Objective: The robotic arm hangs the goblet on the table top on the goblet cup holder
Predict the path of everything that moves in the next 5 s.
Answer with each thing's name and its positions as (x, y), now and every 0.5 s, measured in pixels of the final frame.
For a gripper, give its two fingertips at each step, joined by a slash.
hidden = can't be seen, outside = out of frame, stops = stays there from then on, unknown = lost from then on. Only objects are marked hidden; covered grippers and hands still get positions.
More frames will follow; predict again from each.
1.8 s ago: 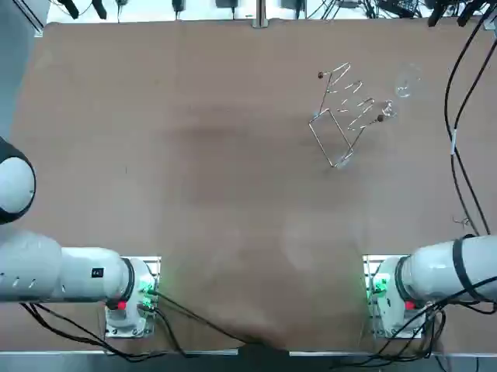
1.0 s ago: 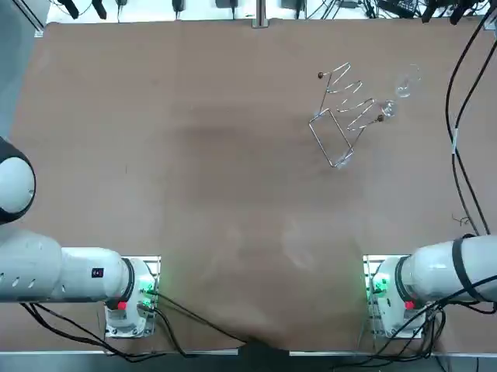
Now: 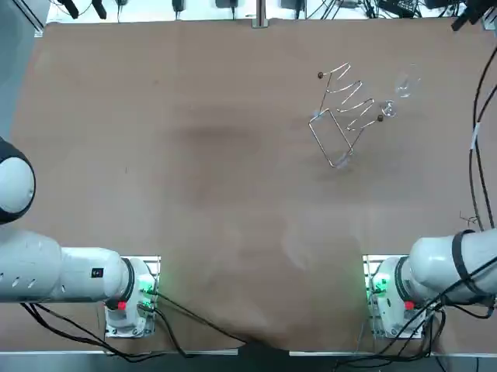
right gripper: (454, 29)/(471, 22) (467, 40)/(463, 53) (456, 58)/(455, 74) (440, 75)/(441, 93) (419, 87)/(419, 106) (407, 92)/(406, 111) (402, 91)/(401, 109) (398, 89)/(396, 106) (394, 88)/(392, 104) stops

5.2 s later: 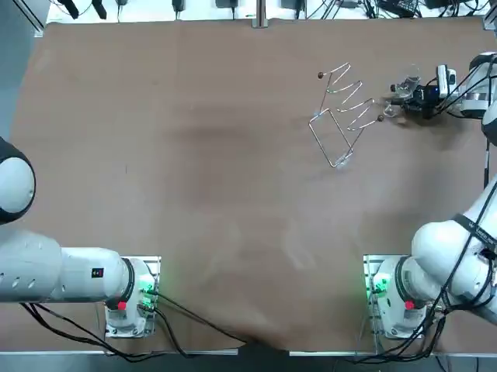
clear glass goblet: (403, 88) (403, 88) (403, 88) (403, 88) (403, 88) (404, 87) (402, 87) (409, 66) (415, 45) (419, 22) (414, 16)
right gripper: (391, 88)/(390, 103) (389, 90)/(389, 103) (388, 92)/(388, 103) (389, 93)/(389, 103) (390, 93)/(389, 103) (390, 95)/(390, 102) (389, 95)/(389, 101) (396, 77)/(396, 83) (403, 59)/(404, 64) (408, 40)/(410, 44) (407, 35)/(408, 39)

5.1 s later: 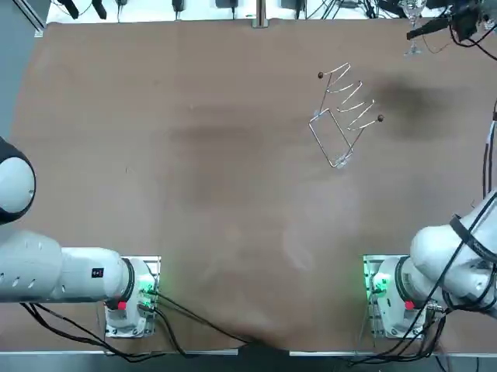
clear glass goblet: (413, 15) (404, 17) (395, 24) (386, 36) (377, 49) (368, 60) (361, 68) (354, 76) (349, 81) (344, 86) (339, 90)
right gripper: (407, 34)/(408, 37) (402, 35)/(404, 39) (394, 38)/(396, 42) (382, 45)/(384, 48) (374, 52)/(374, 53) (369, 55)/(365, 53) (365, 58)/(361, 56) (362, 62)/(357, 59) (358, 65)/(353, 62) (353, 69)/(349, 66) (349, 72)/(344, 69)

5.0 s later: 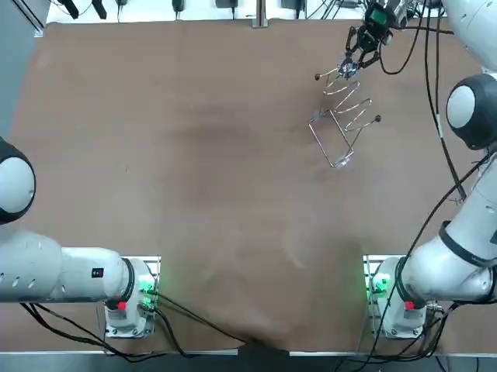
clear glass goblet: (339, 90) (336, 92) (335, 95) (334, 95) (332, 95) (330, 98) (328, 104) (332, 105) stops
right gripper: (349, 72)/(344, 69) (348, 74)/(343, 71) (347, 77)/(342, 74) (346, 77)/(342, 74) (347, 78)/(340, 72) (351, 79)/(339, 68) (356, 79)/(339, 60) (378, 52)/(361, 32) (415, 29)/(401, 12) (439, 17)/(436, 6) (436, 21)/(447, 14)

